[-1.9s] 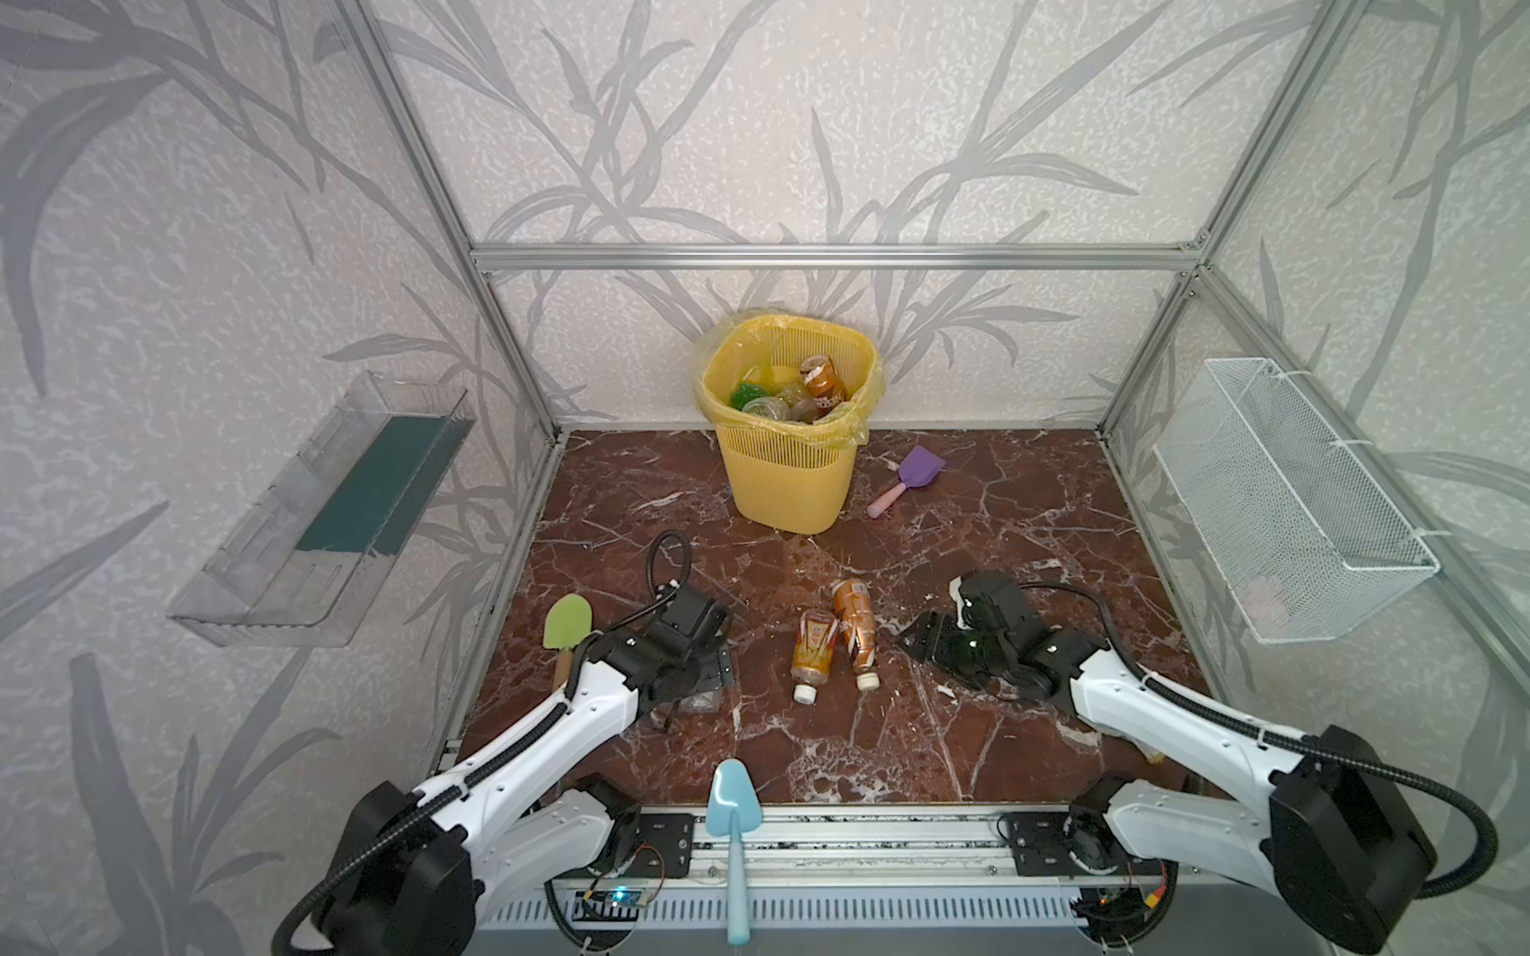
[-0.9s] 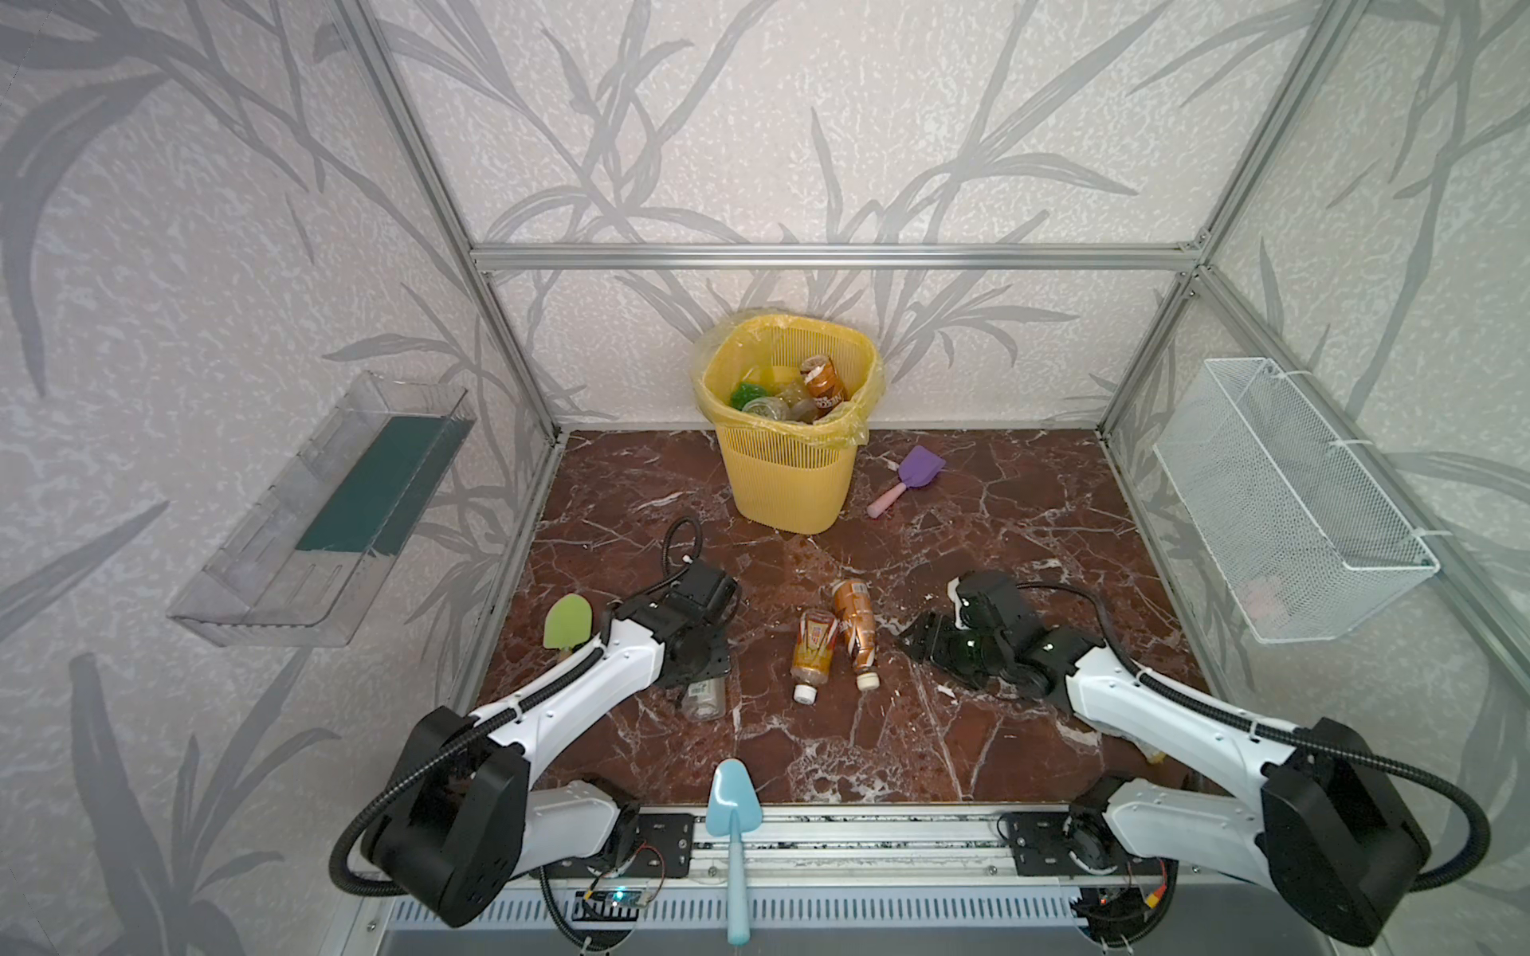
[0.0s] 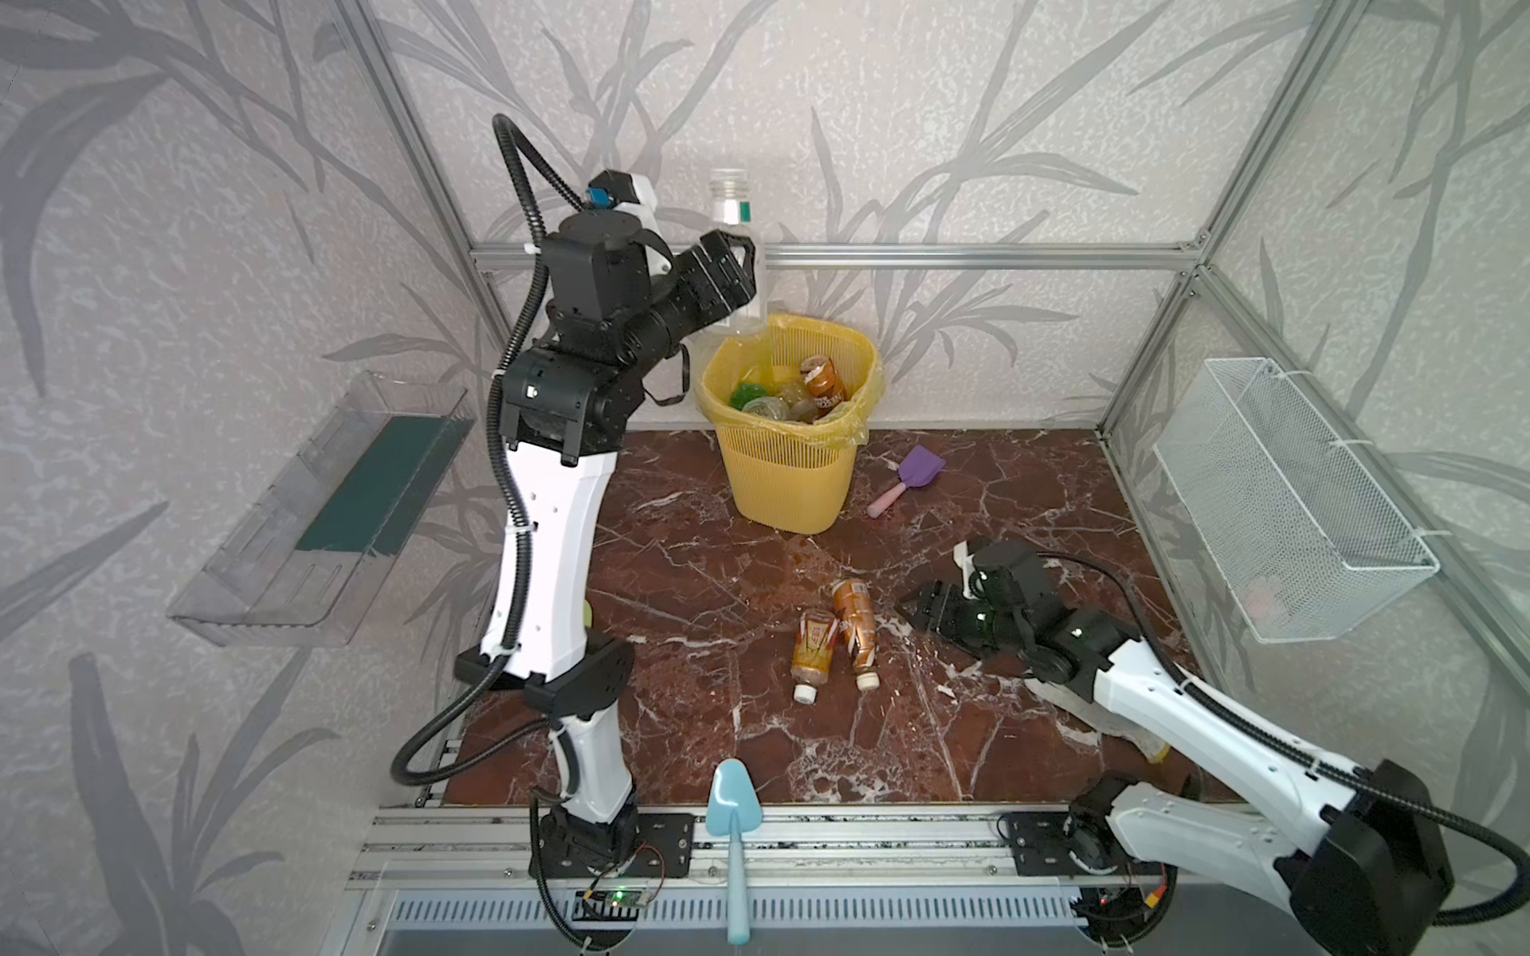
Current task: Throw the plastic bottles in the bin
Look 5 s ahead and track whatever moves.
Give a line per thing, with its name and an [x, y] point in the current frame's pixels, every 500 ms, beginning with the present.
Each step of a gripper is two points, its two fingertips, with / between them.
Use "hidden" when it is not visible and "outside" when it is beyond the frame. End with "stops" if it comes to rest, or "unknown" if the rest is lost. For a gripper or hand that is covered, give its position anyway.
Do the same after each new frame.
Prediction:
clear plastic bottle: [734, 249] [750, 351] [758, 406] stops
brown labelled bottle: [856, 631] [856, 631] [856, 631] [856, 631] [858, 631] [863, 631] [873, 636] [901, 660] [925, 687] [936, 700] [941, 706]
robot's left gripper: [693, 275]/[745, 247] [691, 474]/[746, 455] [667, 531]/[721, 512] [675, 585]/[723, 564] [676, 606]/[723, 584] [678, 609]/[724, 587] stops
robot's right gripper: [897, 607]/[929, 625] [910, 626]/[944, 646] [896, 638]/[932, 656] [860, 615]/[900, 628] [842, 604]/[884, 613] [840, 613]/[880, 620] [853, 617]/[887, 620] [882, 640]/[910, 641] [913, 673]/[944, 674] [914, 686]/[953, 686] [922, 689]/[956, 690]

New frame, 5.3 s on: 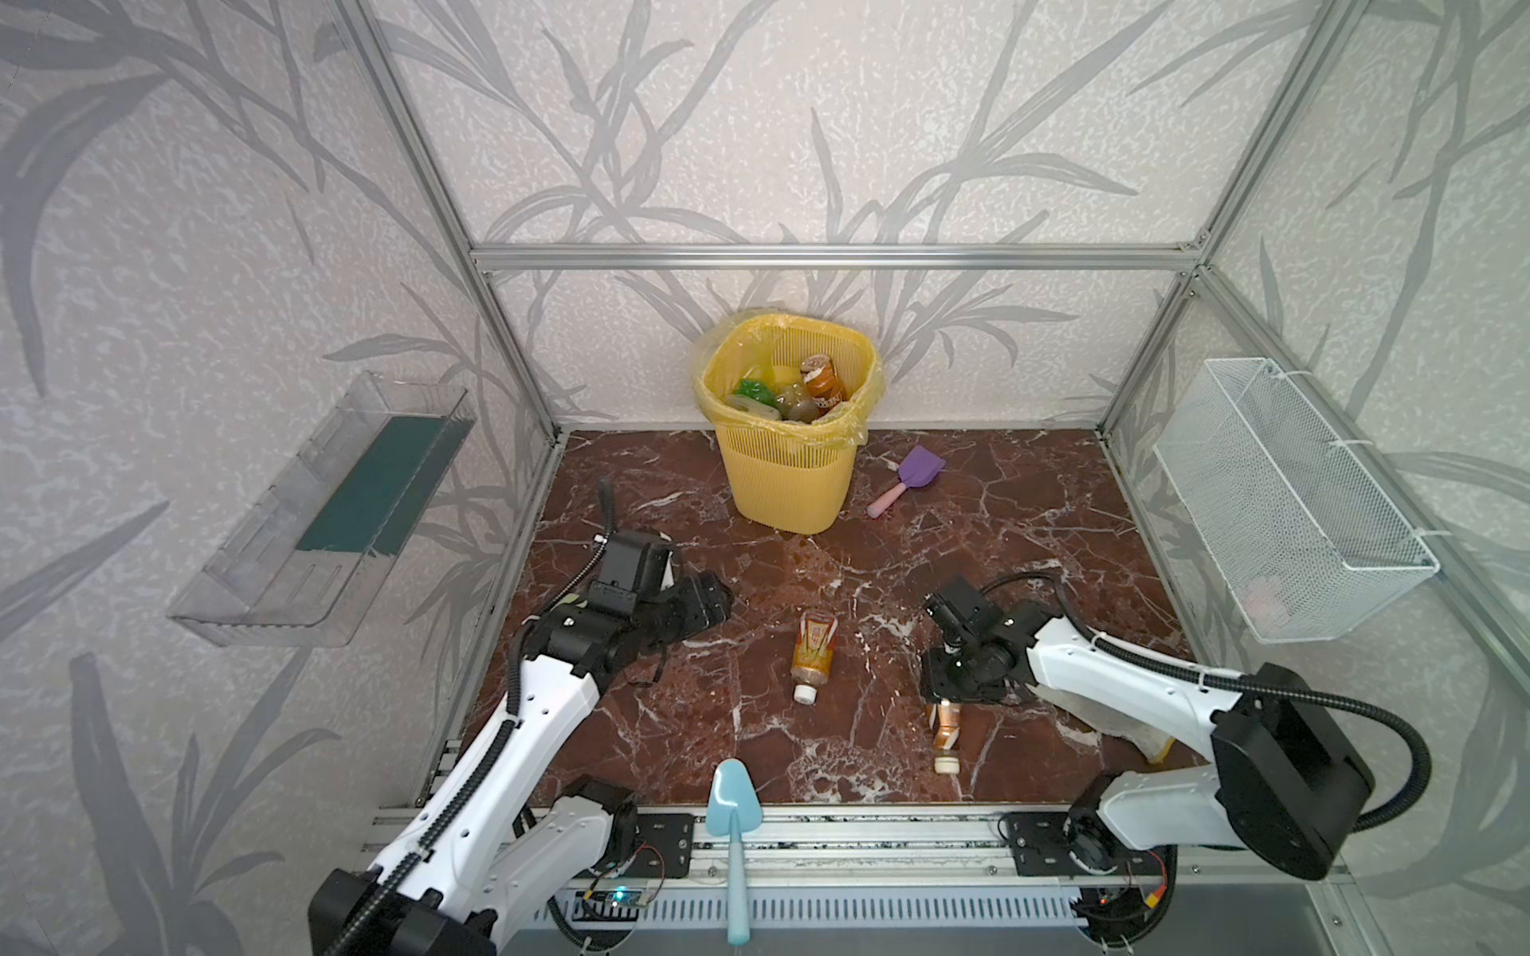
brown labelled bottle: [944, 710] [910, 600] [825, 326] [799, 406] stops
amber tea bottle: [813, 652] [813, 652] [813, 652] [813, 652] [813, 652] [813, 652] [809, 652] [790, 655] [739, 675] [716, 684] [709, 686]
robot's left gripper: [686, 617]/[731, 595] [685, 617]/[731, 595] [677, 593]/[723, 570] [681, 619]/[726, 595] [731, 639]/[776, 623] [768, 646]/[819, 638] [793, 655]/[838, 654] [774, 660]/[807, 659] [720, 687]/[755, 682] [688, 696]/[734, 683] [688, 696]/[732, 683]
robot's right gripper: [923, 691]/[956, 692] [887, 590]/[918, 592] [827, 343]/[876, 363] [925, 495]/[973, 508] [931, 611]/[974, 628] [931, 622]/[972, 639] [933, 624]/[974, 642] [933, 624]/[974, 642] [926, 627]/[967, 645] stops

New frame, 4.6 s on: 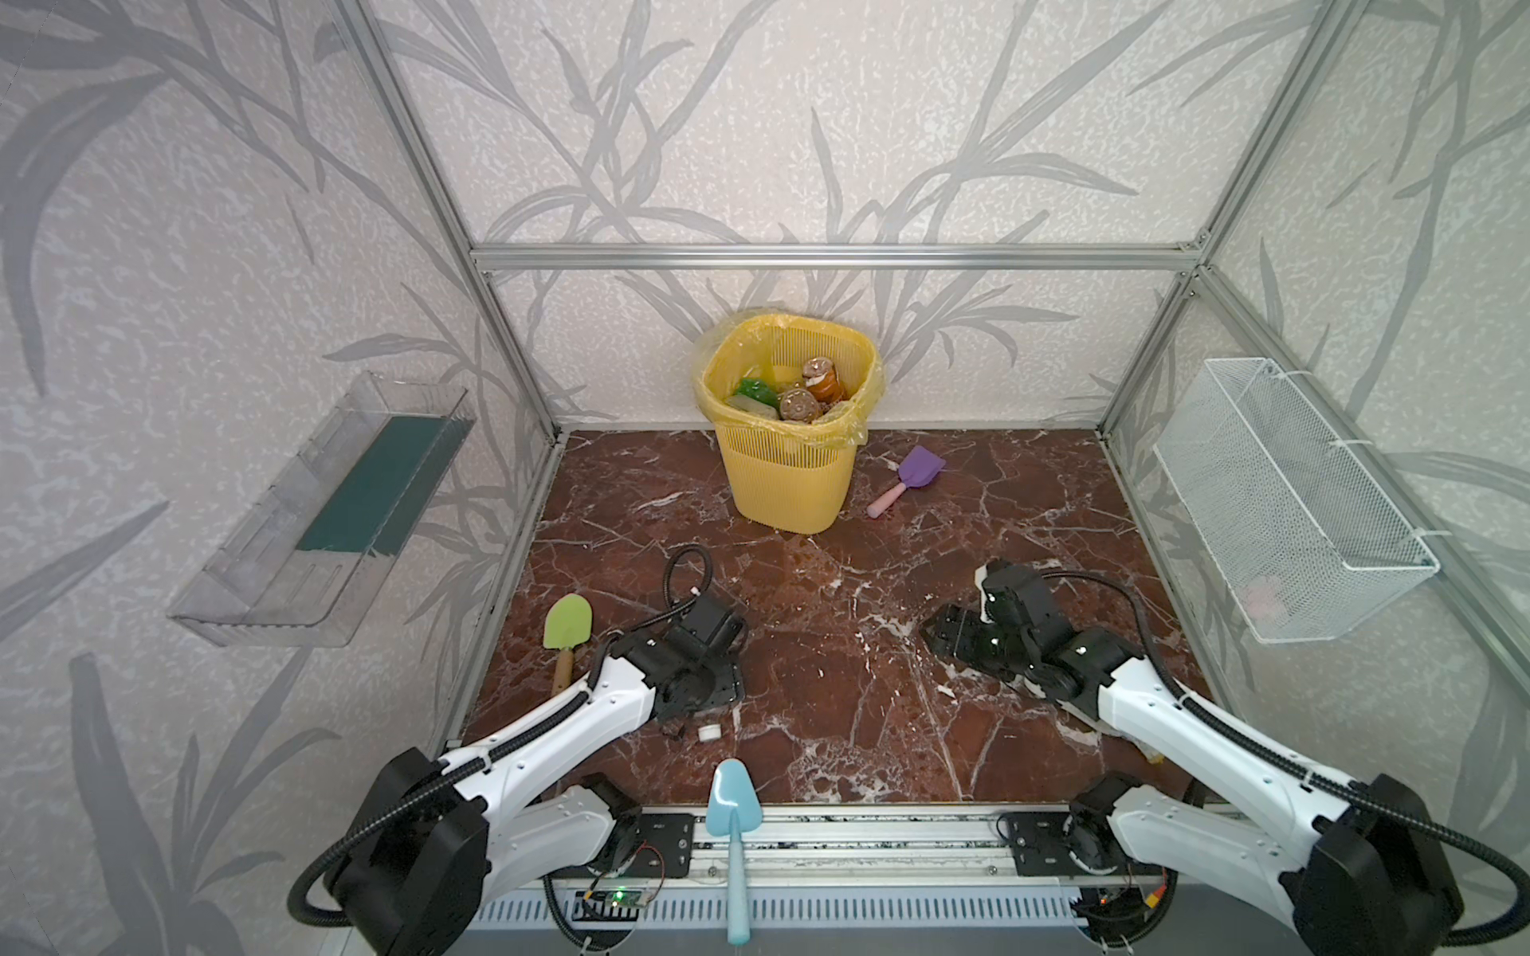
amber tea bottle: [712, 686] [708, 686] [708, 686] [709, 678] [750, 456] [812, 349] [844, 380] stops
robot's left gripper: [687, 696]/[734, 682] [686, 699]/[732, 686] [690, 704]/[728, 693] [693, 699]/[726, 690] [734, 512]/[768, 501] [722, 369]/[781, 343] [639, 553]/[700, 529] [600, 582]/[657, 552] [558, 610]/[616, 579] [580, 579]/[638, 561] [589, 566]/[646, 552]
robot's right gripper: [921, 630]/[962, 647] [921, 630]/[962, 647] [921, 630]/[962, 647] [920, 628]/[960, 645] [919, 626]/[959, 644] [933, 617]/[975, 637] [933, 629]/[978, 647] [984, 568]/[1034, 587] [1011, 572]/[1069, 580] [993, 559]/[1047, 558] [970, 556]/[1022, 544]

